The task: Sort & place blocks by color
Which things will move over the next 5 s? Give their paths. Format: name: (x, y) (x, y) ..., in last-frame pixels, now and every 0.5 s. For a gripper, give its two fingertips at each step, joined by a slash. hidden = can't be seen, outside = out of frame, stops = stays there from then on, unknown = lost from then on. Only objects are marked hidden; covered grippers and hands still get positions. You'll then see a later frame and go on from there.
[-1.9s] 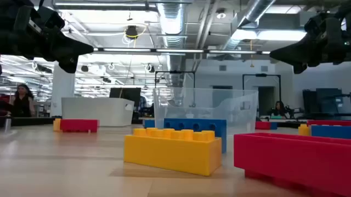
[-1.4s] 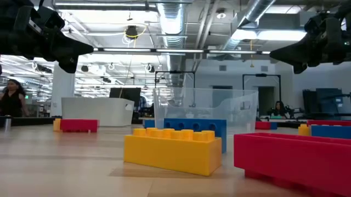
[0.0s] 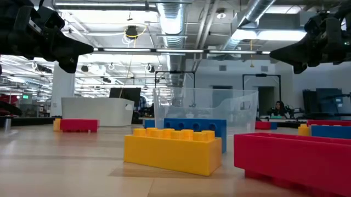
robot's left gripper: (92, 51)/(92, 51) (92, 51)/(92, 51) (92, 51)/(92, 51) (92, 50)/(92, 50) (92, 51)/(92, 51) (92, 50)/(92, 50) (92, 51)/(92, 51) (94, 49)/(92, 46) (95, 52)/(90, 45) (100, 52)/(97, 45) (85, 95)/(83, 88)

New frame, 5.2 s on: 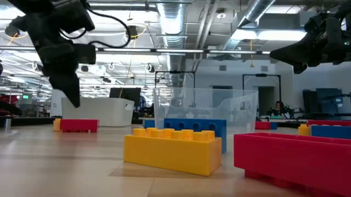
yellow toy brick: (63, 125) (63, 125) (63, 125) (63, 125) (63, 125) (82, 98) (104, 80) (103, 94) (104, 98) (104, 97) hidden
robot's left gripper: (78, 107)/(77, 101) (57, 127)/(54, 128) (62, 126)/(59, 127) (67, 124)/(65, 125) (67, 130)/(65, 132) (90, 92)/(91, 91) (102, 83)/(104, 83) (98, 100)/(100, 100) (100, 101)/(103, 100) (99, 101)/(103, 100) (114, 79)/(118, 74)

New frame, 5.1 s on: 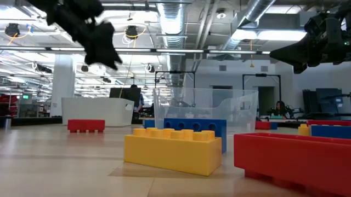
robot's left gripper: (117, 67)/(121, 61) (119, 28)/(118, 17) (120, 22)/(117, 12) (119, 23)/(118, 13) (120, 19)/(119, 7) (117, 6)/outside outside outside (116, 5)/outside (118, 9)/(115, 1) (119, 1)/outside
robot's right gripper: (270, 57)/(269, 59) (270, 57)/(269, 59) (270, 57)/(269, 59) (270, 57)/(269, 59) (270, 57)/(269, 59) (270, 57)/(269, 59) (270, 57)/(269, 59) (268, 60)/(268, 61) (268, 60)/(268, 61) (268, 48)/(268, 50) (267, 31)/(266, 35)

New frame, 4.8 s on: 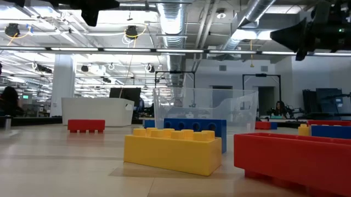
robot's left gripper: (118, 4)/outside (119, 1)/outside outside outside (104, 2)/outside (106, 10)/outside (106, 10)/outside (106, 12)/(101, 2) (107, 14)/(103, 4) (106, 11)/(101, 2) (108, 14)/(105, 9)
robot's right gripper: (269, 35)/(269, 37) (258, 29)/(258, 37) (246, 32)/(246, 40) (233, 37)/(234, 45) (233, 41)/(234, 48) (234, 42)/(235, 49) (233, 44)/(235, 51) (238, 54)/(239, 59) (238, 57)/(240, 62) (244, 62)/(247, 66) (243, 73)/(249, 75)

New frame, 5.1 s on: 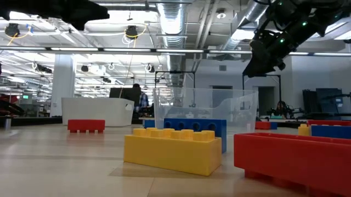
robot's left gripper: (109, 16)/(107, 12) (110, 25)/(111, 21) (114, 28)/(114, 23) (113, 19)/(111, 13) (113, 25)/(111, 19) stops
robot's right gripper: (243, 74)/(249, 76) (235, 73)/(242, 75) (239, 78)/(245, 80) (263, 99)/(274, 101) (259, 118)/(273, 118) (257, 116)/(274, 116) stops

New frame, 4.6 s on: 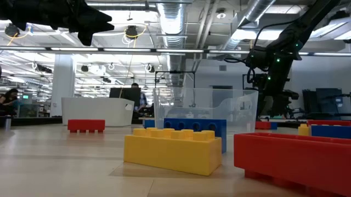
blue toy brick: (270, 125) (271, 125) (272, 125) (272, 124) (263, 105) (250, 79) hidden hidden hidden hidden hidden
robot's right gripper: (255, 116)/(271, 116) (258, 117)/(275, 117) (264, 124)/(282, 123) (266, 128)/(278, 127) (260, 107)/(266, 108) (255, 69)/(257, 73) (322, 36)/(315, 48) outside outside outside outside

